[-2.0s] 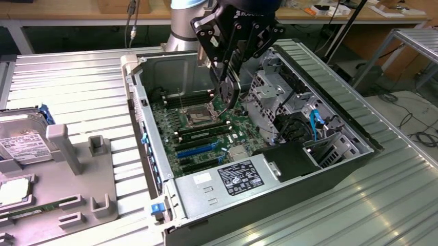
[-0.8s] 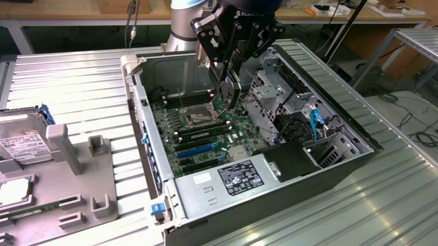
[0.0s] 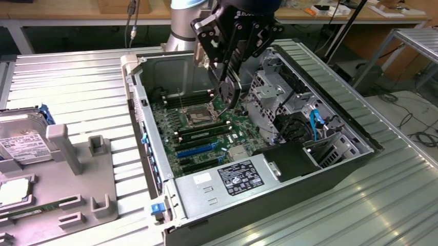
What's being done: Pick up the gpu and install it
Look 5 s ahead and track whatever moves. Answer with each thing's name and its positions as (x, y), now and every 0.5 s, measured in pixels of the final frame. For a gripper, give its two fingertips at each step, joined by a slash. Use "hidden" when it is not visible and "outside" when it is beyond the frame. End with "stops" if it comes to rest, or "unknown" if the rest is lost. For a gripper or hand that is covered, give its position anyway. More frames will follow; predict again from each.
graphics card: (221, 72) (220, 72) (220, 72) (219, 72) (218, 72) (217, 72) (216, 72) (215, 71) (213, 71) stops

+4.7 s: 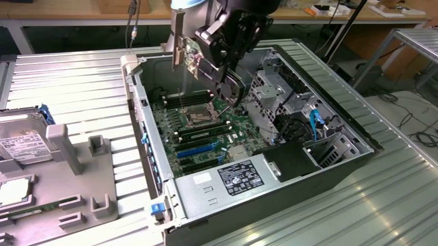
graphics card: (211, 70) (210, 70) (209, 70) (208, 70) (207, 71) (205, 71) (204, 71) (203, 71) (202, 72) stops

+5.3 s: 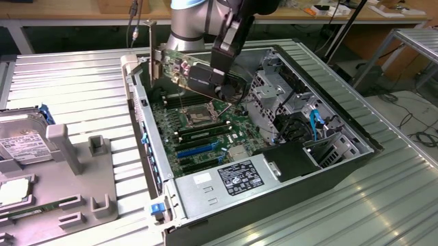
graphics card: (198, 73) (197, 74) (197, 75) (196, 76) (195, 77) (194, 79) (193, 80) (193, 82) (192, 83) stops

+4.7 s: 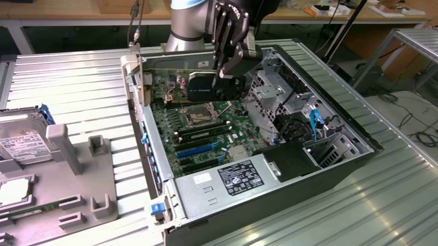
graphics card: (192, 85) (192, 86) (192, 87) (192, 89) (192, 90) (192, 91) (192, 93) (193, 93) (194, 93) (197, 93) (199, 92)

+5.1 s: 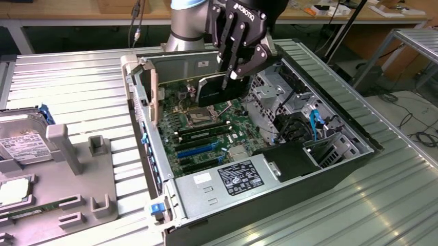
graphics card: (200, 92) (202, 92) (204, 92) (207, 91) (209, 91) (211, 90) (213, 90) (216, 90) (218, 89) (220, 89) (223, 88)
gripper: (220, 79)/(226, 86) (222, 78)/(228, 85) (224, 78)/(230, 85) (226, 78)/(231, 85) (228, 78)/(234, 85) (229, 78)/(235, 84) (232, 77)/(237, 84) (234, 77)/(239, 84) (236, 77)/(242, 83) (238, 76)/(244, 83) (240, 76)/(246, 83)

